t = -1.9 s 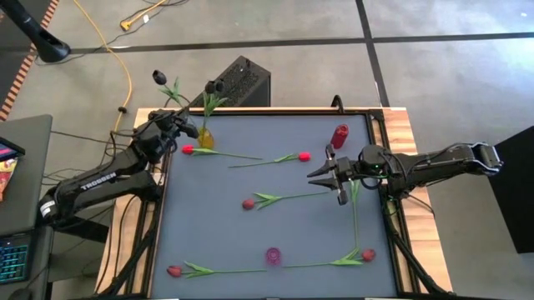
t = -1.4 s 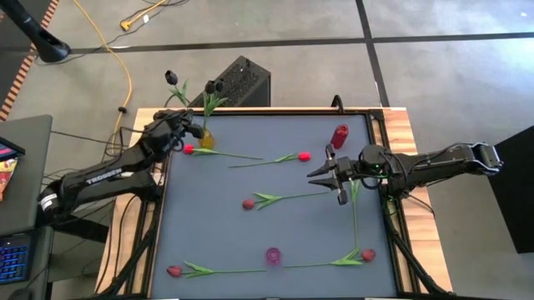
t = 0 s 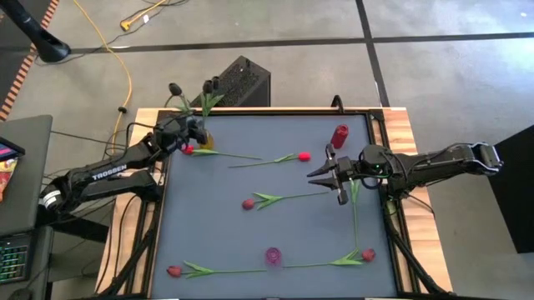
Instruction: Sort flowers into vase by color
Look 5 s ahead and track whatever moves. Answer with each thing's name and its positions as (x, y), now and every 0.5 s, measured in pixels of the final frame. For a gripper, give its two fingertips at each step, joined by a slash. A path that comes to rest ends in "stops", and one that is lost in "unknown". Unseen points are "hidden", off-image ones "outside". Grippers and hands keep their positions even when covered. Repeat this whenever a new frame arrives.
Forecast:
dark red tulip: (283, 199) (283, 199) (283, 199) (283, 199) (283, 199) (283, 199) (283, 199) (282, 199) (283, 194) (294, 173) (316, 129)
robot's left gripper: (197, 120)/(202, 122) (196, 128)/(201, 130) (199, 143)/(202, 146) (211, 170)/(213, 174) (223, 188)/(223, 194) (243, 199)/(242, 205) (249, 191)/(248, 197) (251, 188)/(251, 194) stops
robot's right gripper: (308, 181)/(307, 176) (308, 181)/(307, 176) (309, 182)/(307, 176) (310, 188)/(308, 182) (301, 199)/(299, 193) (290, 200)/(289, 194) (288, 199)/(288, 189) (289, 201)/(288, 194) (290, 197)/(290, 197) (299, 177)/(299, 177) (318, 132)/(318, 132)

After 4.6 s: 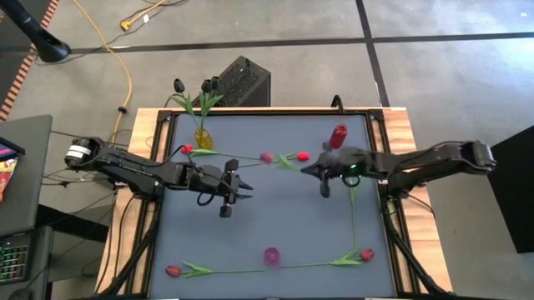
dark red tulip: (296, 168) (321, 119) (335, 91) (338, 89) (336, 92) (337, 99) (339, 106) (341, 112) (343, 113) (344, 114) (343, 120)
robot's right gripper: (302, 170)/(302, 170) (323, 121)/(323, 121) (335, 98)/(335, 98) (339, 97)/(339, 97) (335, 98)/(335, 98) (334, 100)/(334, 99) (336, 104)/(338, 103) (336, 114)/(341, 110) (337, 134)/(341, 128) (332, 158)/(335, 151) (334, 163)/(336, 157)

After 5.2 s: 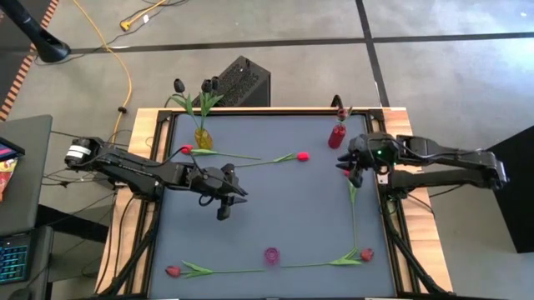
dark red tulip: (211, 271) (211, 271) (211, 271) (211, 271) (212, 271) (211, 269) (209, 250) (214, 215) hidden hidden (250, 188)
robot's left gripper: (247, 195)/(247, 200) (238, 219)/(237, 224) (228, 247)/(226, 253) (227, 270)/(226, 277) (218, 268)/(217, 274) (214, 268)/(213, 273) (210, 251)/(210, 251) (226, 210)/(226, 210) (251, 181)/(251, 181) (254, 167)/(254, 167) (260, 183)/(260, 183)
robot's right gripper: (336, 167)/(338, 161) (326, 182)/(327, 176) (305, 207)/(304, 199) (303, 210)/(302, 203) (304, 212)/(303, 205) (304, 212)/(303, 205) (304, 212)/(303, 205) (305, 211)/(304, 203) (307, 209)/(306, 201) (305, 196)/(304, 190) (285, 179)/(284, 174)

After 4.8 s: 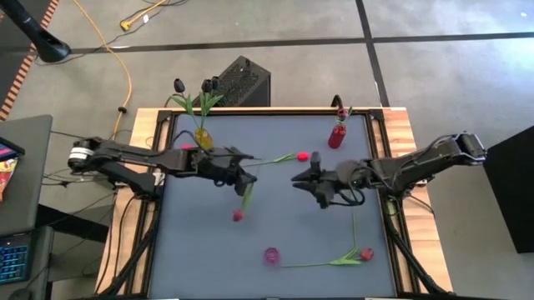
dark red tulip: (248, 187) (254, 189) (255, 189) (255, 188) (255, 188) (256, 188) (256, 187) (285, 180) (328, 172) (390, 124) (393, 87)
robot's left gripper: (256, 179)/(256, 179) (261, 179)/(261, 179) (261, 179)/(261, 179) (261, 179)/(261, 179) (261, 179)/(261, 179) (261, 179)/(261, 179) (259, 173)/(261, 176) (250, 149)/(252, 156) (251, 159)/(253, 169) stops
robot's right gripper: (293, 185)/(291, 179) (275, 173)/(274, 169) (263, 169)/(261, 166) (263, 169)/(261, 167) (263, 169)/(261, 167) (262, 172)/(260, 170) (261, 175)/(261, 174) (281, 175)/(281, 175) (321, 171)/(321, 171) (373, 117)/(373, 117) (369, 81)/(369, 81)

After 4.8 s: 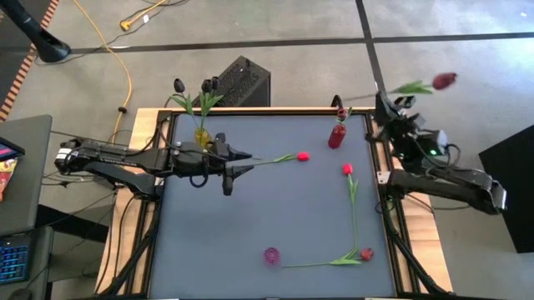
dark red tulip: (401, 89) (381, 83) (365, 79) (366, 86) (364, 94) (361, 99) (359, 105) (357, 111) (354, 118) (353, 122) (353, 122)
robot's left gripper: (252, 157)/(254, 166) (252, 158)/(254, 167) (252, 159)/(254, 168) (252, 160)/(254, 169) (252, 160)/(254, 169) (252, 160)/(254, 169) (252, 160)/(254, 169) (252, 160)/(254, 169) (253, 164)/(254, 174) (253, 169)/(253, 179) (253, 170)/(253, 180)
robot's right gripper: (375, 92)/(375, 92) (361, 84)/(361, 84) (357, 90)/(357, 90) (357, 99)/(357, 99) (356, 105)/(356, 105) (355, 107)/(355, 107) (352, 111)/(354, 110) (347, 118)/(351, 115) (345, 130)/(350, 125) (341, 141)/(345, 135) (331, 163)/(332, 156)

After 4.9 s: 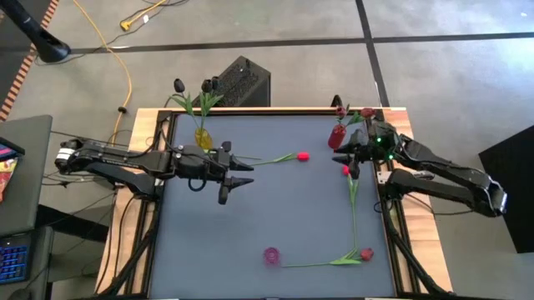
dark red tulip: (332, 261) (332, 261) (332, 261) (332, 261) (332, 261) (333, 263) (332, 265) (332, 266) (335, 260) (333, 231) (320, 196)
robot's left gripper: (253, 170)/(253, 180) (253, 170)/(253, 180) (253, 173)/(253, 183) (260, 186)/(258, 196) (261, 189)/(259, 199) (260, 192)/(258, 202) (260, 193)/(257, 203) (259, 193)/(256, 203) (259, 193)/(256, 203) (259, 193)/(256, 203) (266, 187)/(266, 192)
robot's right gripper: (332, 159)/(334, 152) (330, 185)/(328, 176) (334, 219)/(330, 210) (338, 247)/(334, 240) (332, 266)/(330, 259) (328, 266)/(327, 259) (330, 271)/(330, 264) (327, 269)/(327, 264) (327, 259)/(327, 259) (334, 230)/(334, 229) (308, 198)/(308, 198)

